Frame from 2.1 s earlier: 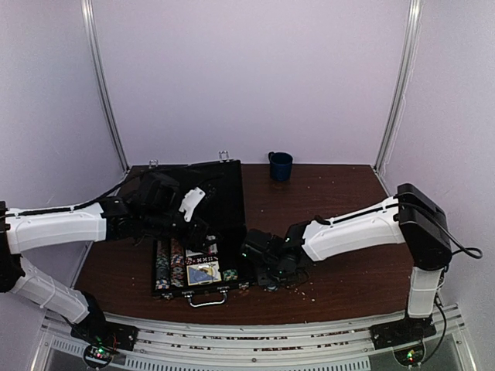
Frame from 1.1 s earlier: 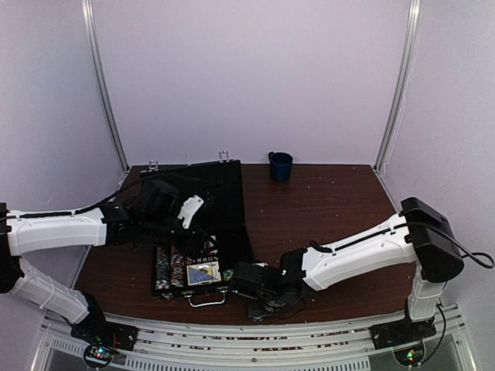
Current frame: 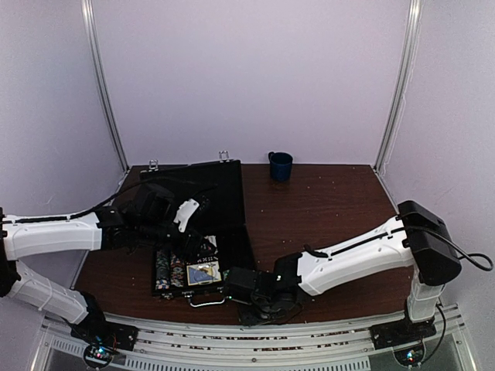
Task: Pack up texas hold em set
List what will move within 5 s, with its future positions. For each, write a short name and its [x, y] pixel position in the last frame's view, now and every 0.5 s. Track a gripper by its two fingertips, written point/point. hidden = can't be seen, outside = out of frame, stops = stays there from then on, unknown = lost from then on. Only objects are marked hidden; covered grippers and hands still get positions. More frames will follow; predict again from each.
robot's left gripper: [202, 239]/[215, 249] [200, 236]/[213, 247] [201, 244]/[213, 250] [203, 275]/[210, 276] [216, 297]/[223, 296] [221, 305]/[228, 305] [223, 313]/[230, 314] [229, 316]/[235, 317] [233, 316]/[237, 317] [235, 322]/[237, 322] [236, 326]/[237, 326]
robot's right gripper: [246, 320]/[254, 318] [243, 308]/[256, 303] [247, 314]/[258, 311] [250, 301]/[258, 302] [245, 309]/[252, 310] [240, 316]/[246, 317] [241, 315]/[250, 316] [247, 323]/[254, 328] [248, 324]/[255, 330] [245, 326]/[250, 331] [240, 324]/[244, 329]

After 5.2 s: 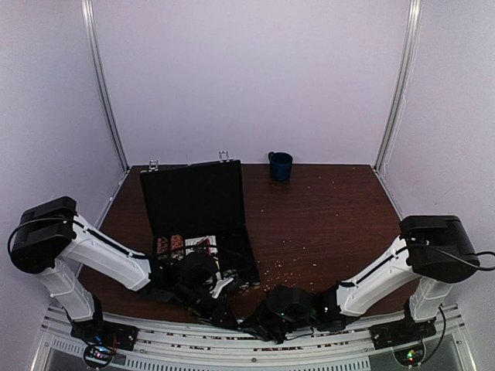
blue and white poker chip: [241, 323] hidden [200, 230] hidden hidden hidden hidden hidden hidden hidden hidden
robot's left gripper: [236, 327]/[237, 327] [233, 322]/[236, 323] [202, 245]/[213, 243] [163, 233]/[174, 226] [155, 224]/[165, 215] [149, 219]/[159, 209] [144, 218]/[155, 208] [142, 218]/[152, 208] [140, 220]/[151, 210] [138, 220]/[150, 209] [126, 159]/[139, 146]
robot's right gripper: [241, 325]/[243, 328] [241, 318]/[242, 318] [231, 249]/[231, 249] [182, 248]/[182, 248] [181, 258]/[182, 258] [181, 265]/[181, 265] [185, 260]/[185, 260] [180, 264]/[180, 263] [179, 266]/[179, 266] [179, 267]/[181, 260] [177, 255]/[180, 242]

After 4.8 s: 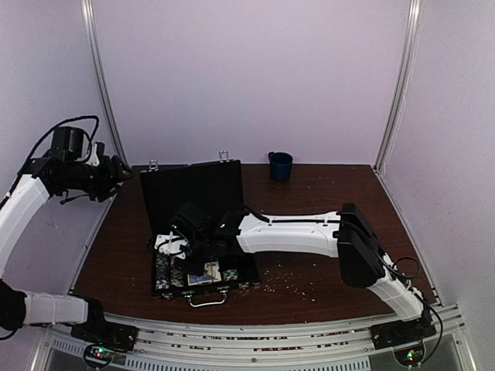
black poker set case: [200, 229] [200, 229] [200, 229] [200, 242] [203, 258] stops
robot's left gripper: [122, 187]/[135, 174] [142, 157]/[154, 145] [154, 166]/[162, 157] [151, 194]/[157, 185] [152, 190]/[160, 178] [183, 210]/[199, 212] [185, 235]/[200, 244] [188, 237]/[203, 246] [192, 229]/[208, 235] [195, 226]/[209, 231] [196, 226]/[209, 231]
robot's right gripper: [178, 267]/[180, 256] [189, 209]/[202, 193] [226, 189]/[245, 179] [247, 161]/[271, 154] [274, 183]/[293, 183] [260, 266]/[276, 269] [249, 281]/[261, 288] [241, 297]/[249, 302] [243, 298]/[253, 304] [247, 278]/[257, 288] [243, 282]/[248, 286]

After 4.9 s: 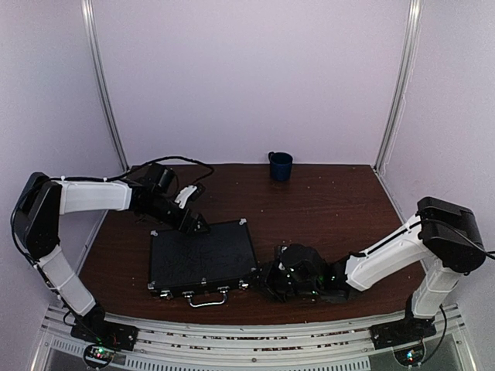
black poker set case: [203, 259] [203, 259] [203, 259] [203, 258] [205, 255] [208, 250] [210, 248] [210, 247] [210, 247] [217, 250] [233, 266]
robot's left gripper: [196, 226]/[210, 231] [196, 226]/[208, 231] [196, 226]/[208, 231] [196, 226]/[208, 231] [196, 226]/[208, 232] [196, 227]/[207, 232] [202, 236]/[210, 241] [173, 226]/[185, 224] [143, 232]/[159, 228] [165, 237]/[178, 234] [183, 268]/[196, 266]
robot's right gripper: [244, 279]/[250, 285] [244, 291]/[248, 295] [243, 294]/[249, 298] [247, 294]/[248, 295] [248, 288]/[248, 288] [251, 272]/[251, 272] [281, 249]/[281, 249] [281, 250]/[286, 252] [284, 258]/[290, 261] [283, 259]/[289, 262] [277, 270]/[289, 276]

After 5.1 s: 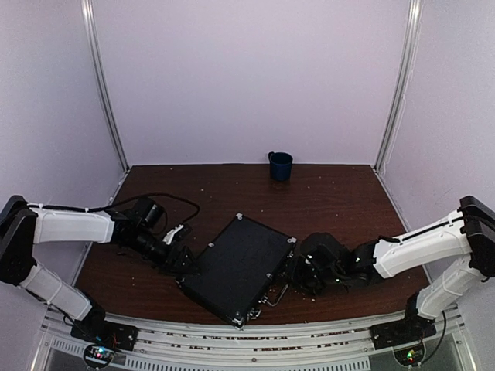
robot's right gripper: [275, 276]/[289, 284] [260, 290]/[274, 300] [259, 317]/[266, 320] [264, 332]/[269, 333] [270, 331]/[276, 332] [274, 318]/[281, 321] [269, 320]/[271, 322] [263, 321]/[266, 322] [263, 320]/[267, 322] [259, 318]/[260, 319] [260, 318]/[261, 319]

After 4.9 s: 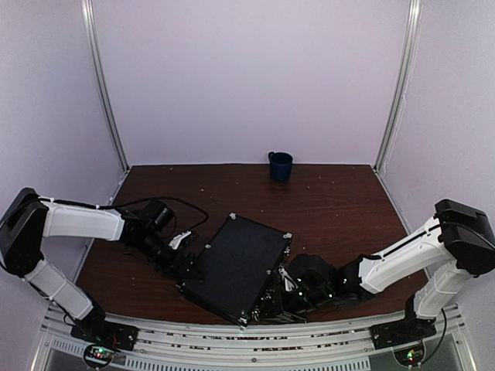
robot's right gripper: [260, 318]/[261, 319] [257, 317]/[259, 318] [260, 318]/[261, 318] [273, 328]/[274, 328] [265, 328]/[265, 328] [261, 325]/[261, 325] [257, 320]/[257, 320] [269, 309]/[273, 311] [278, 289]/[283, 292] [281, 294]/[284, 296] [277, 297]/[281, 300]

